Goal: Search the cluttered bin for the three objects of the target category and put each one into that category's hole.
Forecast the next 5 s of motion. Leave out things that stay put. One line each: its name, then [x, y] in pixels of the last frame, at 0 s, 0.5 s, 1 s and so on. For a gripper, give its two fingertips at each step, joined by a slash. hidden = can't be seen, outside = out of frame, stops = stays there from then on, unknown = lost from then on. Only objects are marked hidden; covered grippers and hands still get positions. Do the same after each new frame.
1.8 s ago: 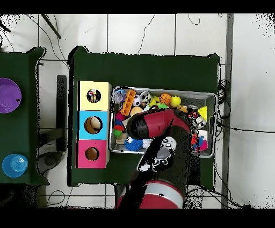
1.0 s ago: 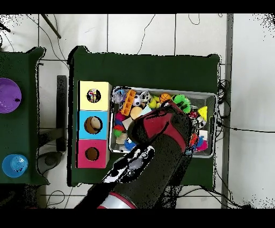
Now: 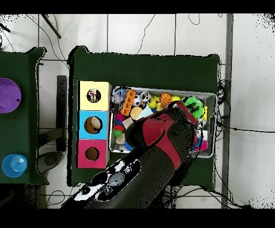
green spiky ball with eyes: [193, 108] [183, 108] [174, 109] stops
gripper: [200, 106]/[200, 106] [199, 103]/[202, 107] [197, 100]/[204, 109] [198, 101]/[204, 109] [199, 101]/[206, 109] [208, 103]/[214, 112] [207, 104]/[213, 112] [195, 100]/[201, 108] [185, 101]/[190, 108] [181, 102]/[186, 109] [183, 104]/[188, 110]

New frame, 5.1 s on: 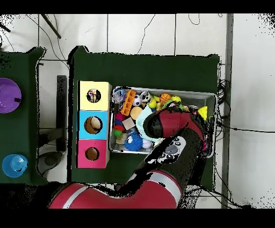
cream cloth: [167, 141] [167, 141] [167, 141] hidden hidden hidden hidden hidden [171, 125] [170, 123] [168, 122]
gripper: [184, 104]/[189, 110] [186, 107]/[192, 113] [189, 112]/[194, 118] [187, 123]/[192, 129] [183, 127]/[189, 133] [181, 127]/[186, 133] [183, 130]/[183, 130] [182, 130]/[182, 130] [182, 124]/[182, 124] [182, 118]/[182, 118] [183, 119]/[183, 119]

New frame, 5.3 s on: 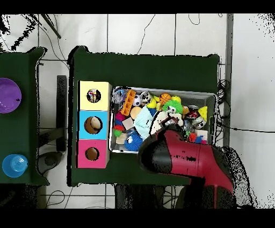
cream cloth: [168, 124] [161, 129] [158, 130] [159, 130] [159, 129] [159, 129] [159, 129] [161, 128] stops
gripper: [181, 122]/[181, 122] [175, 129]/[175, 129] [175, 129]/[176, 130] [173, 126]/[180, 135] [173, 128]/[179, 137] [174, 128]/[180, 136] [165, 133]/[170, 141] [150, 136]/[155, 143] [132, 136]/[138, 143] [116, 137]/[122, 143] [110, 141]/[116, 146]

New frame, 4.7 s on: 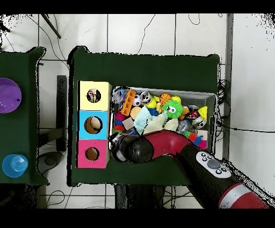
gripper: [113, 138]/[120, 144] [111, 141]/[117, 146] [111, 141]/[117, 146] [111, 141]/[118, 146] [114, 138]/[121, 143] [119, 133]/[125, 139] [119, 133]/[126, 138] [125, 123]/[132, 127] [129, 115]/[137, 119] [130, 114]/[137, 118] [131, 112]/[138, 116]

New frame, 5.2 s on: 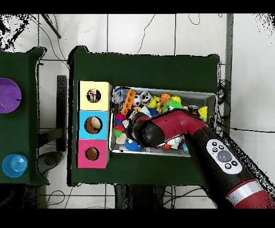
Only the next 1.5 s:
gripper: [131, 111]/[138, 115] [130, 113]/[137, 118] [131, 119]/[138, 124] [134, 127]/[142, 130]

